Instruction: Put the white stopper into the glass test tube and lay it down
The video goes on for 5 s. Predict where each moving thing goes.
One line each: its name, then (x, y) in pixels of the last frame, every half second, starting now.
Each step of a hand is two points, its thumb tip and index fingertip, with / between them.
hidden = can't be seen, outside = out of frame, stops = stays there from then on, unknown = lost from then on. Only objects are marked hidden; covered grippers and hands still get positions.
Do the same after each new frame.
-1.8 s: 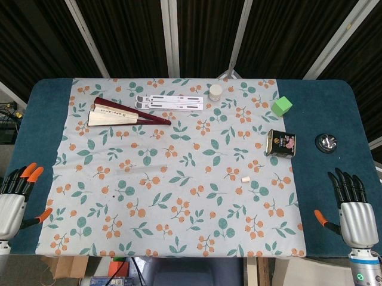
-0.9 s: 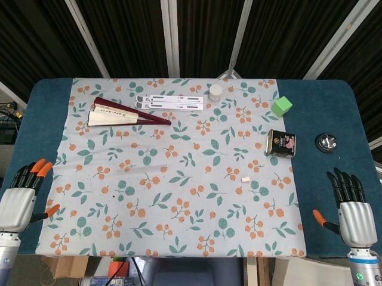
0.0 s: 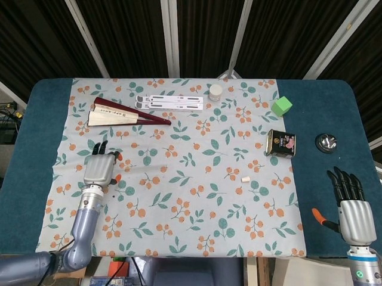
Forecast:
glass test tube: (141, 170) (141, 170) (141, 170) (142, 168) (148, 158) (152, 146) (152, 135) (146, 127) (142, 125) stops
left hand: (120, 176)/(121, 159) (126, 176)/(127, 161) (130, 176)/(132, 164) (132, 174)/(133, 166) (136, 165)/(137, 157) (139, 151)/(140, 144) (139, 139)/(139, 132) (135, 131)/(135, 124) (131, 130)/(131, 122) stops
right hand: (313, 209)/(328, 171) (313, 209)/(329, 171) (313, 209)/(329, 171) (313, 209)/(329, 171) (312, 207)/(328, 169) (299, 194)/(312, 155) (273, 175)/(280, 143) (254, 176)/(254, 154) (251, 186)/(250, 167) (252, 186)/(250, 171) (250, 184)/(248, 172)

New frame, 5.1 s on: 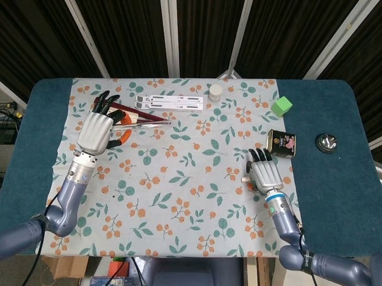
glass test tube: (141, 125) (140, 125) (139, 124) (139, 124) (146, 128) (157, 134) (169, 135) (178, 134) (183, 134) (183, 134) (179, 132)
white stopper: (245, 179) (245, 179) (245, 179) (245, 177) (245, 164) (250, 142) (250, 127) (244, 125) (238, 124) (235, 124) (235, 122)
left hand: (130, 130)/(130, 123) (128, 129)/(128, 122) (128, 129)/(128, 122) (128, 129)/(128, 122) (134, 133)/(134, 126) (146, 139)/(145, 131) (157, 141)/(158, 134) (165, 140)/(166, 133) (171, 140)/(171, 133) (172, 141)/(172, 134) (168, 140)/(168, 133)
right hand: (249, 184)/(248, 173) (248, 183)/(247, 174) (247, 182)/(247, 174) (246, 180)/(246, 172) (246, 167)/(247, 160) (251, 145)/(252, 137) (251, 131)/(252, 123) (245, 129)/(245, 119) (239, 128)/(239, 118) (236, 127)/(235, 118) (236, 125)/(235, 115)

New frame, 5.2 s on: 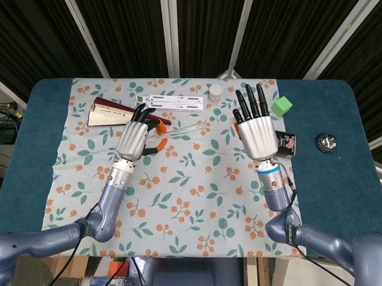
glass test tube: (177, 132) (180, 131) (184, 131) (188, 132) (192, 132) (190, 131) stops
left hand: (166, 139)/(165, 132) (168, 139)/(167, 132) (173, 139)/(172, 132) (176, 141)/(175, 133) (180, 141)/(179, 133) (177, 139)/(176, 132) (177, 139)/(177, 132) (175, 138)/(175, 130) (174, 137)/(174, 130) (176, 138)/(175, 130) (177, 136)/(177, 129)
right hand: (236, 124)/(235, 113) (232, 124)/(226, 112) (230, 124)/(224, 111) (227, 121)/(222, 108) (224, 120)/(220, 108) (225, 120)/(221, 108) (225, 120)/(221, 108) (225, 120)/(221, 108) (224, 120)/(220, 108) stops

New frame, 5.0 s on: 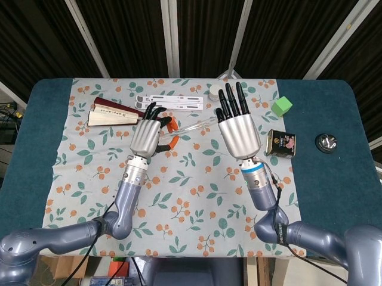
glass test tube: (189, 129) (191, 129) (193, 129) (195, 129) (196, 129) (194, 128) (180, 133) (165, 154) (164, 175) (166, 178) (166, 178)
white stopper: hidden hidden hidden hidden hidden hidden (209, 123) (189, 145) (179, 154) stops
left hand: (177, 136)/(177, 129) (179, 138)/(178, 130) (181, 137)/(181, 130) (184, 137)/(183, 130) (186, 136)/(185, 129) (185, 136)/(184, 129) (169, 139)/(168, 132) (156, 153)/(157, 147) (152, 159)/(154, 152) (143, 165)/(145, 137) (108, 181)/(107, 141)
right hand: (223, 122)/(218, 110) (223, 122)/(218, 110) (223, 122)/(218, 110) (223, 122)/(219, 110) (225, 123)/(218, 108) (231, 124)/(216, 94) (246, 123)/(233, 93) (258, 124)/(247, 92) (262, 126)/(253, 93) (261, 133)/(258, 97) (283, 168)/(291, 130)

